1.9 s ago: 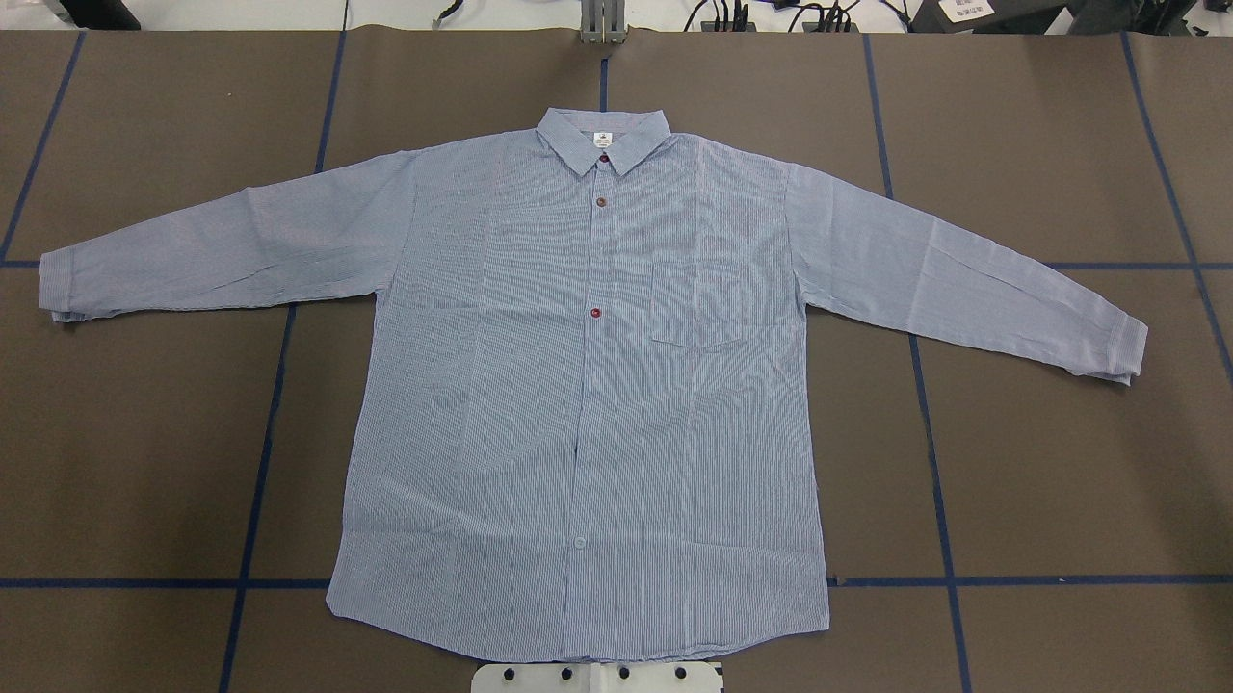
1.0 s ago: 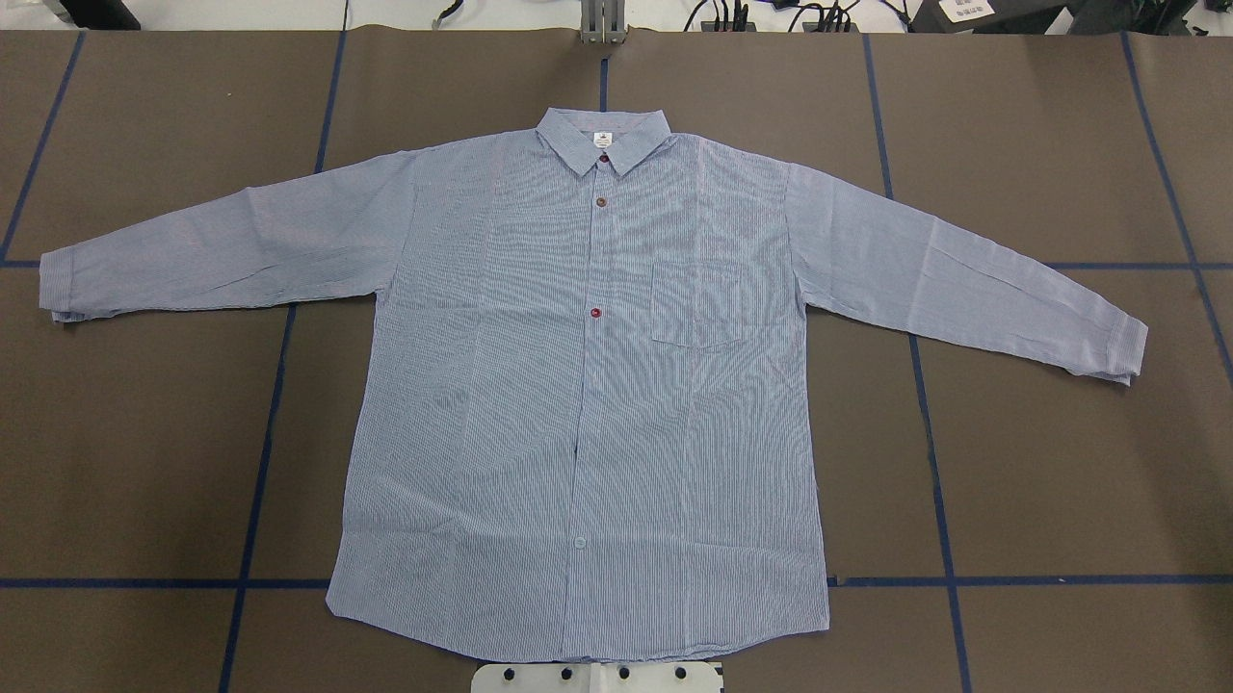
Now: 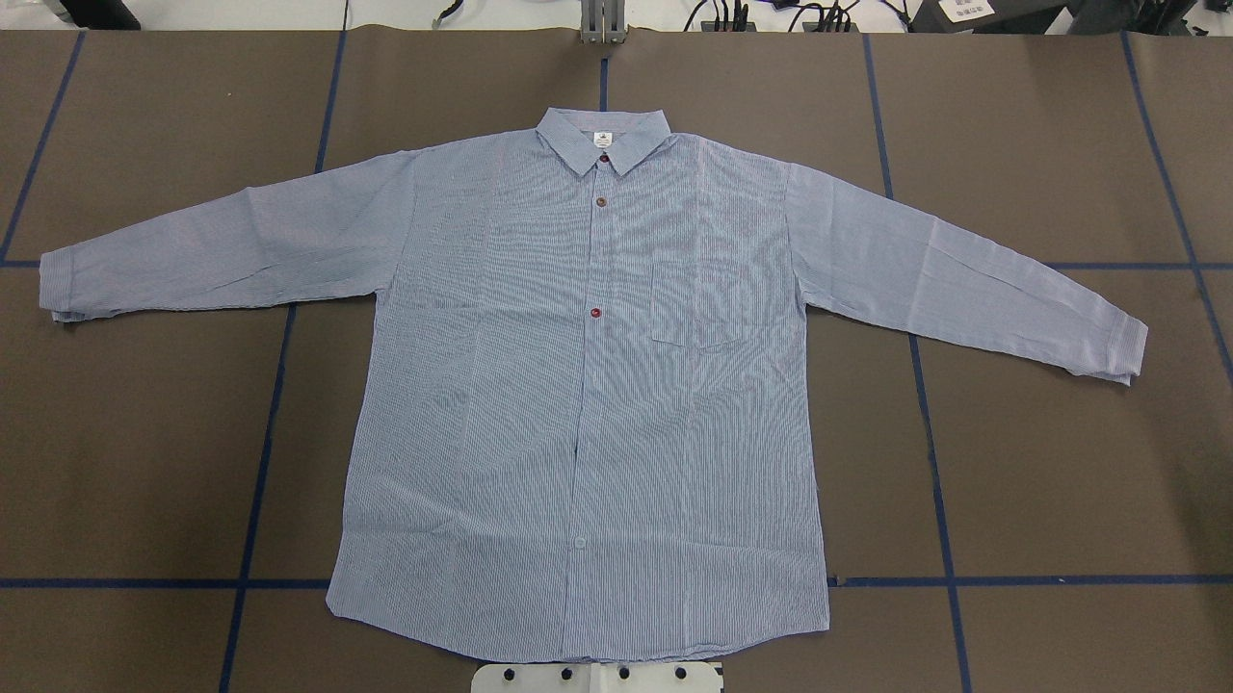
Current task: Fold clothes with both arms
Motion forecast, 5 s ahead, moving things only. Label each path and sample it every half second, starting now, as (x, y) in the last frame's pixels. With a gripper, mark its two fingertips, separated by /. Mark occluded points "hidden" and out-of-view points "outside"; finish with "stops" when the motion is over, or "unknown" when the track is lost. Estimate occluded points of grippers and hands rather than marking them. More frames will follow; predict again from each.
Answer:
blue striped shirt: (589, 370) (589, 370) (589, 370) (589, 370) (589, 370) (589, 370) (589, 370) (588, 370) (588, 370) (574, 373) (560, 376)
robot's right gripper: outside (1169, 317)/outside (1100, 314)/(1166, 345) (1090, 332)/(1153, 368) (1090, 344)/(1144, 380) (1107, 358)/(1153, 388) (1107, 360)/(1147, 388) (1109, 366)/(1127, 378) (1097, 357)/(1097, 357) (1002, 292)/(1002, 292) (807, 240)/(807, 240)

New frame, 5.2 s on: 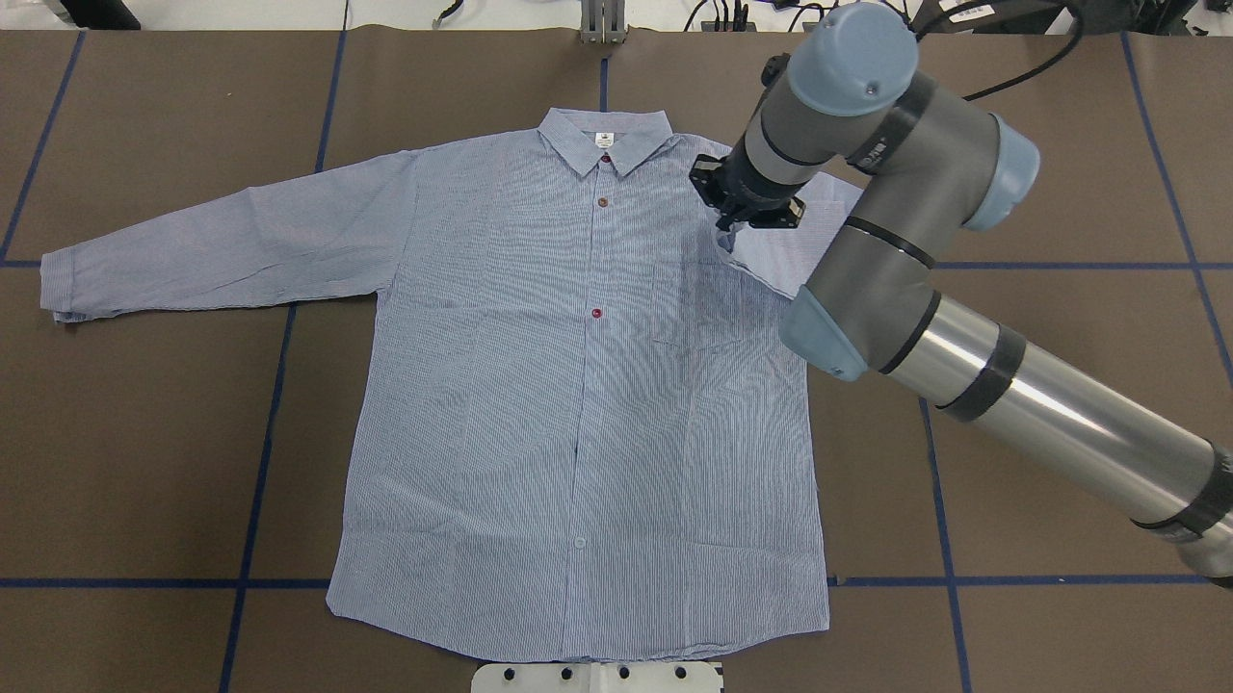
robot's left gripper: outside outside outside outside outside outside outside outside outside/(50, 271) (21, 300)/(69, 296) (34, 309)/(59, 306)
robot's right gripper: (728, 225)/(728, 225) (614, 217)/(614, 217) (568, 223)/(568, 223) (543, 226)/(543, 226) (532, 229)/(532, 229) (513, 234)/(522, 237) (459, 214)/(523, 243) (486, 207)/(552, 239) (571, 196)/(632, 230) (615, 199)/(675, 233) (618, 197)/(677, 231)

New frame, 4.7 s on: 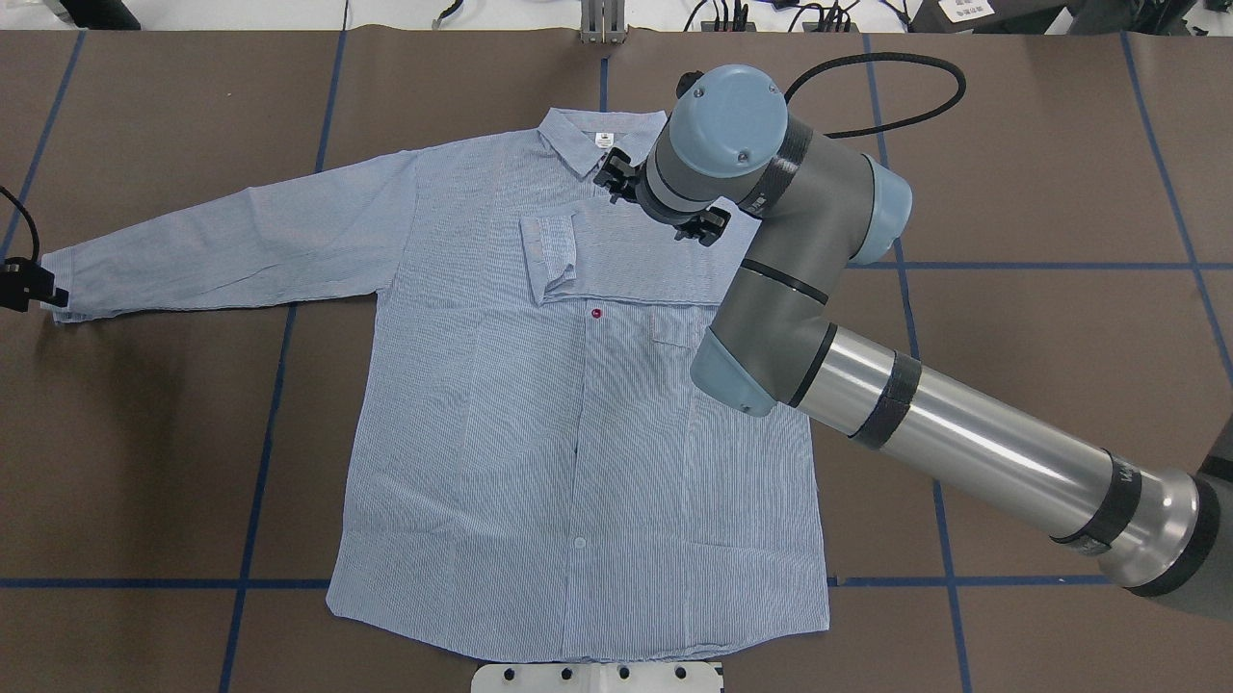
blue striped shirt: (545, 381) (545, 381) (550, 381) (562, 385) (574, 390) (584, 395) stops
robot's left gripper: (24, 305)/(64, 300) (44, 309)/(56, 308) (82, 294)/(83, 294) (213, 176)/(213, 176) (460, 198)/(461, 198) (620, 256)/(620, 256) (663, 249)/(664, 248) (709, 243)/(709, 243) (735, 276)/(748, 270) (725, 286)/(787, 259) (568, 300)/(634, 284)
robot's right gripper: (618, 199)/(677, 232) (619, 197)/(678, 231) (646, 199)/(704, 232) (776, 202)/(842, 232) (907, 227)/(977, 253) (973, 249)/(1045, 274) (981, 251)/(1054, 275) (989, 254)/(1062, 279) (992, 254)/(1065, 279) (989, 252)/(1062, 278) (936, 291)/(1004, 332)

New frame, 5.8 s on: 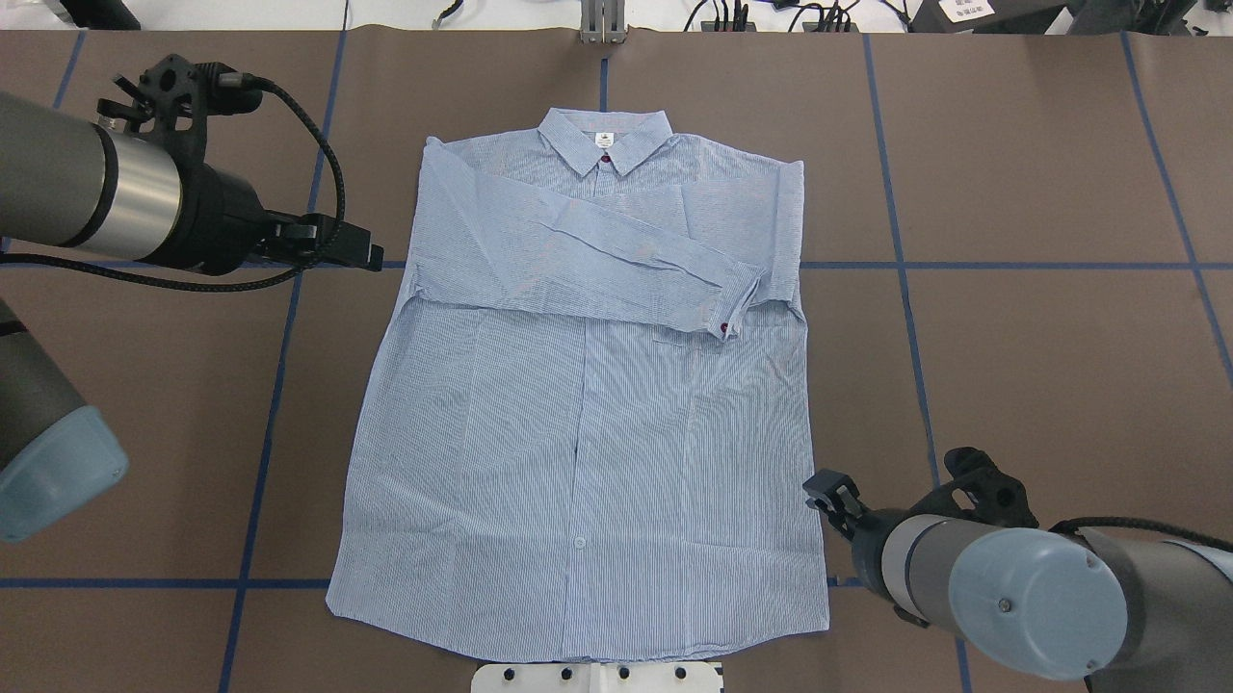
robot's left gripper: (318, 257)/(381, 260) (269, 264)/(332, 266) (263, 267)/(327, 268) (263, 267)/(327, 268) (261, 273)/(326, 272) (279, 361)/(344, 350) (324, 551)/(389, 529) (328, 624)/(382, 602) (333, 627)/(383, 606) (344, 625)/(387, 608) (348, 624)/(384, 609)
robot's right gripper: (817, 497)/(869, 564) (806, 558)/(848, 626) (798, 589)/(840, 652) (804, 603)/(830, 643) (821, 622)/(822, 623) (850, 622)/(851, 624) stops

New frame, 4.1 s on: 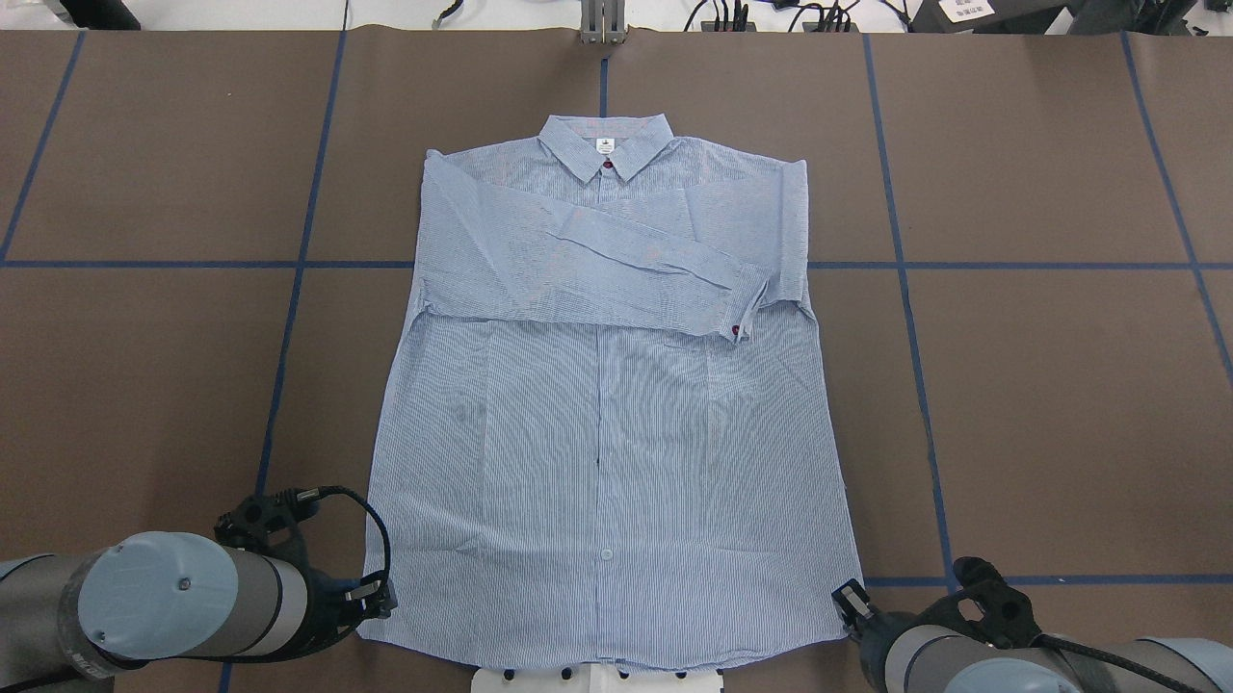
blue striped shirt: (609, 406) (609, 406) (609, 406) (609, 406) (609, 406) (609, 406) (609, 406) (612, 384) (614, 343) (606, 286) (605, 267)
robot's left gripper: (337, 626)/(386, 606) (346, 624)/(385, 608) (349, 623)/(384, 609) (350, 623)/(384, 609) (352, 623)/(383, 610) (357, 623)/(385, 612) (372, 618)/(374, 618) (387, 585)/(389, 585) (410, 399)/(411, 398) (388, 255)/(389, 255) (398, 183)/(399, 182)
robot's right gripper: (853, 625)/(854, 627) (853, 625)/(854, 626) (853, 624)/(854, 625) (854, 624)/(855, 625) (855, 624)/(856, 625) (855, 625)/(856, 627) (854, 626)/(855, 627) (853, 583)/(853, 584) (838, 455)/(839, 457) (814, 279)/(815, 280) (803, 186)/(803, 187)

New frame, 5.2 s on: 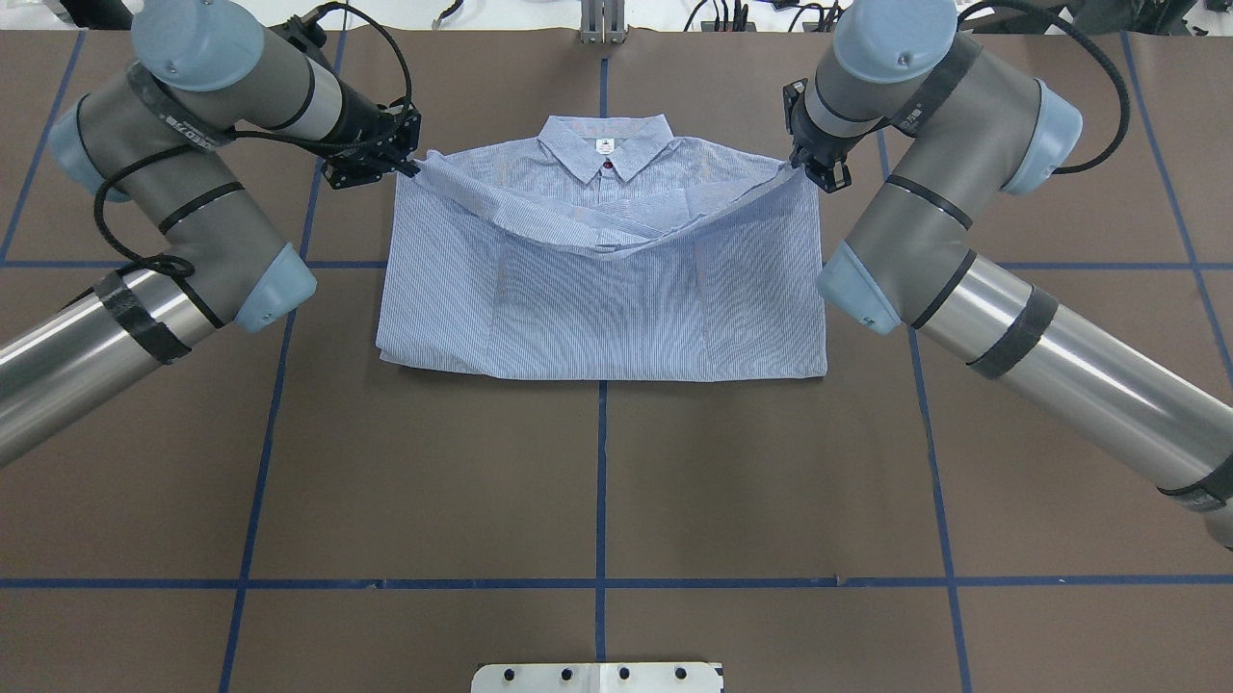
robot's left gripper: (412, 169)/(413, 169) (433, 157)/(433, 157) (432, 156)/(432, 155) (424, 152)/(425, 151) (401, 152)/(415, 141) (391, 141)/(414, 122) (382, 140)/(405, 120) (369, 148)/(391, 129) (361, 154)/(383, 136) stops
robot's right gripper: (798, 162)/(798, 163) (801, 151)/(801, 152) (800, 160)/(800, 161) (794, 155)/(801, 165) (790, 122)/(813, 159) (813, 202)/(845, 254) (828, 286)/(860, 341) (808, 324)/(839, 373) (798, 325)/(826, 370) (793, 321)/(817, 361) (803, 332)/(809, 342)

